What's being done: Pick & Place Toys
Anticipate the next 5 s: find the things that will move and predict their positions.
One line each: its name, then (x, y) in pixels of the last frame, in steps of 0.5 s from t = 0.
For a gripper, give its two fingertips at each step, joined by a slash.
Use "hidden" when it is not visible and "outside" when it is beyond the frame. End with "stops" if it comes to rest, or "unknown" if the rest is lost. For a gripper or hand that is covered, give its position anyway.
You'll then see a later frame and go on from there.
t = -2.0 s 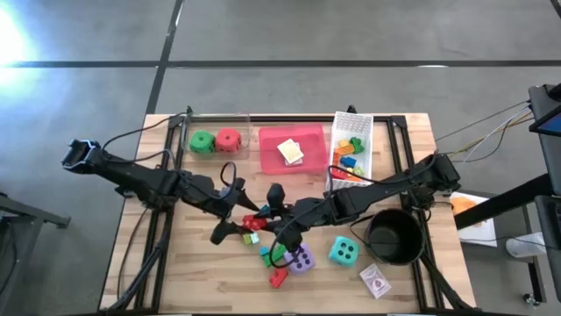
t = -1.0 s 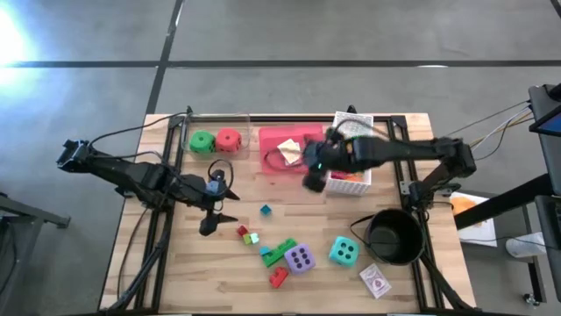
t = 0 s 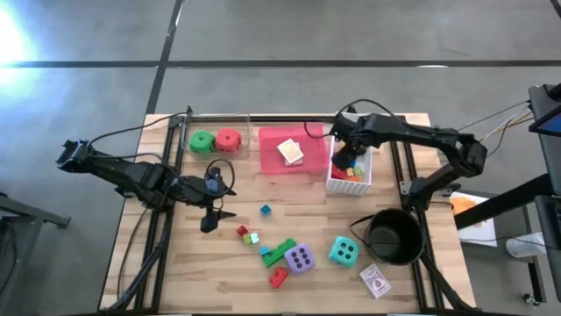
robot's left gripper: (236, 195)/(236, 215) (236, 192)/(237, 213) (236, 193)/(237, 212) (238, 193)/(238, 213) (239, 191)/(240, 211) (242, 196)/(245, 215) (244, 211)/(239, 229) (245, 221)/(237, 238) (248, 224)/(239, 241) (248, 227)/(238, 243) (244, 230)/(241, 237)
robot's right gripper: (349, 154)/(354, 150) (347, 160)/(352, 156) (346, 161)/(351, 157) (343, 166)/(353, 156) (346, 166)/(358, 155) (340, 176)/(351, 163) (320, 198)/(329, 181) (315, 200)/(323, 183) (308, 202)/(315, 184) (306, 202)/(313, 184) (301, 202)/(308, 184)

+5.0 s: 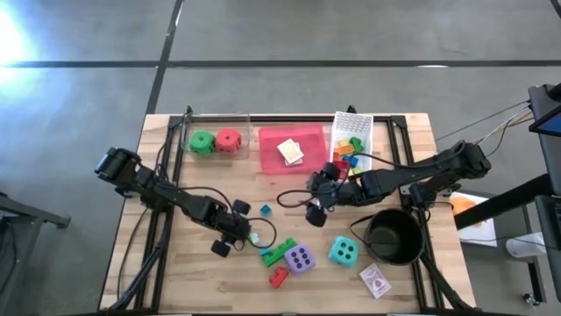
small red building block: hidden (243, 230) (252, 212) (272, 202) (282, 198) (287, 196) (287, 198) (286, 199) (286, 191) (293, 161) (309, 123)
robot's left gripper: (244, 230)/(241, 237) (246, 228)/(244, 236) (258, 210)/(255, 219) (277, 198)/(275, 206) (290, 196)/(288, 205) (293, 194)/(291, 202) (293, 193)/(292, 200) (293, 186)/(290, 208) (278, 178)/(278, 200) (260, 174)/(261, 196) (256, 174)/(258, 195)
robot's right gripper: (301, 202)/(308, 184) (292, 210)/(293, 189) (283, 219)/(285, 197) (282, 216)/(284, 194) (282, 214)/(284, 192) (281, 210)/(284, 190) (281, 203)/(282, 193) (281, 203)/(282, 195) (281, 195)/(282, 186) (286, 168)/(287, 158) (316, 129)/(321, 124)

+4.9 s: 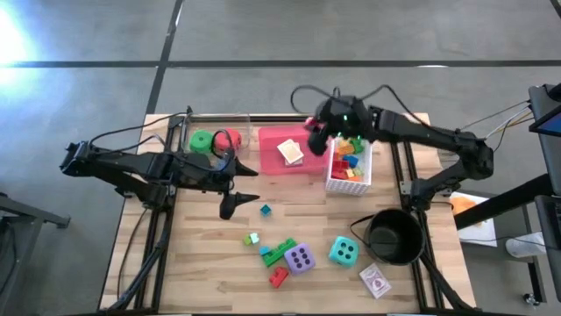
small red building block: (309, 123) hidden hidden (336, 158) (336, 158) (337, 160) (339, 161) (342, 163) hidden (345, 167) (345, 167)
robot's left gripper: (258, 174)/(260, 196) (250, 175)/(253, 195) (250, 176)/(254, 197) (250, 176)/(254, 197) (250, 176)/(254, 197) (250, 176)/(254, 197) (249, 177)/(253, 197) (242, 188)/(247, 206) (245, 192)/(249, 210) (252, 189)/(254, 209) (253, 187)/(254, 208)
robot's right gripper: (304, 129)/(308, 123) (338, 151)/(343, 146) (345, 163)/(349, 158) (342, 170)/(345, 165) (341, 171)/(344, 165) (339, 173)/(346, 163) (340, 174)/(348, 162) (342, 174)/(351, 161) (337, 198)/(345, 182) (343, 236)/(350, 218) (335, 259)/(339, 240)

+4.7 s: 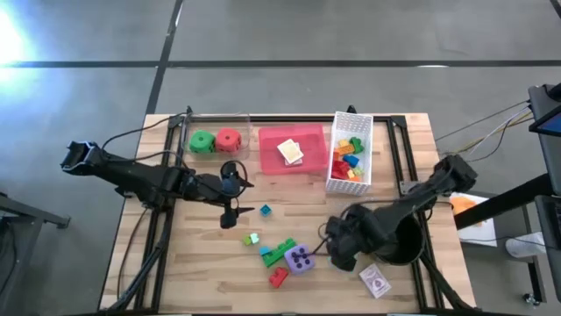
large turquoise die: hidden hidden (348, 247) (342, 240) (335, 232) (326, 224) (292, 206) (273, 193) (271, 182) (266, 181) (263, 189)
robot's left gripper: (254, 187)/(255, 208) (252, 187)/(252, 208) (251, 187)/(251, 209) (250, 187)/(251, 209) (250, 187)/(251, 209) (249, 187)/(249, 208) (240, 183)/(241, 204) (234, 175)/(236, 197) (246, 174)/(248, 196) (254, 173)/(258, 194) (256, 180)/(259, 202)
robot's right gripper: (340, 246)/(347, 228) (337, 264)/(341, 245) (346, 255)/(349, 237) (344, 251)/(344, 244) (340, 250)/(341, 244) (326, 231)/(327, 226) (290, 213)/(290, 207) (274, 200)/(274, 194) (276, 186)/(278, 179) (271, 184)/(274, 177) (267, 190)/(269, 184)

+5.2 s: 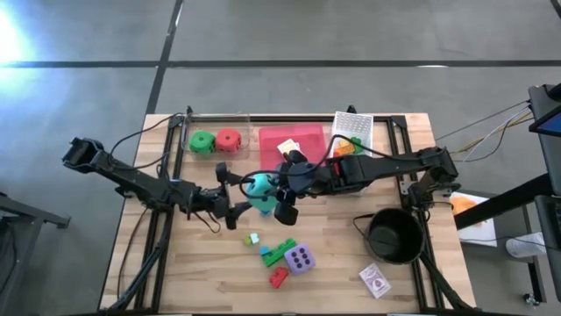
large turquoise die: (262, 191) (264, 192) (265, 193) (267, 194) (267, 195) (266, 195) (266, 193) (269, 201) (272, 210) (274, 215) (276, 220)
robot's left gripper: (256, 182)/(259, 203) (257, 190)/(258, 198) (257, 193)/(257, 199) (256, 195)/(256, 196) (255, 194)/(256, 200) (255, 190)/(256, 204) (255, 195)/(256, 197) (255, 200)/(255, 200) (261, 215)/(261, 215) (265, 222)/(265, 222) (269, 226)/(269, 226)
robot's right gripper: (266, 190)/(268, 183) (263, 189)/(265, 183) (262, 193)/(266, 179) (264, 193)/(272, 169) (262, 192)/(269, 176) (262, 185)/(264, 182) (260, 184)/(261, 181) (261, 187)/(263, 184) (263, 199)/(264, 198) (271, 206)/(271, 205) (276, 211)/(276, 211)

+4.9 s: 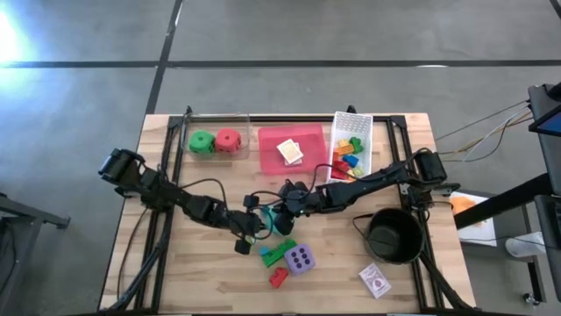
robot's left gripper: (268, 226)/(268, 226) (269, 226)/(269, 226) (269, 224)/(268, 228) (269, 221)/(267, 234) (266, 219)/(266, 233) (262, 217)/(263, 229) (263, 207)/(267, 215) (263, 206)/(268, 215) (261, 208)/(269, 218) (259, 213)/(269, 220) (261, 221)/(272, 225)
robot's right gripper: (275, 211)/(275, 211) (279, 211)/(279, 211) (278, 212)/(279, 211) (275, 218)/(278, 209) (273, 214)/(277, 203) (283, 211)/(287, 200) (288, 213)/(293, 201) (289, 210)/(294, 198) (290, 210)/(294, 198) (290, 213)/(295, 201) (296, 226)/(300, 214)

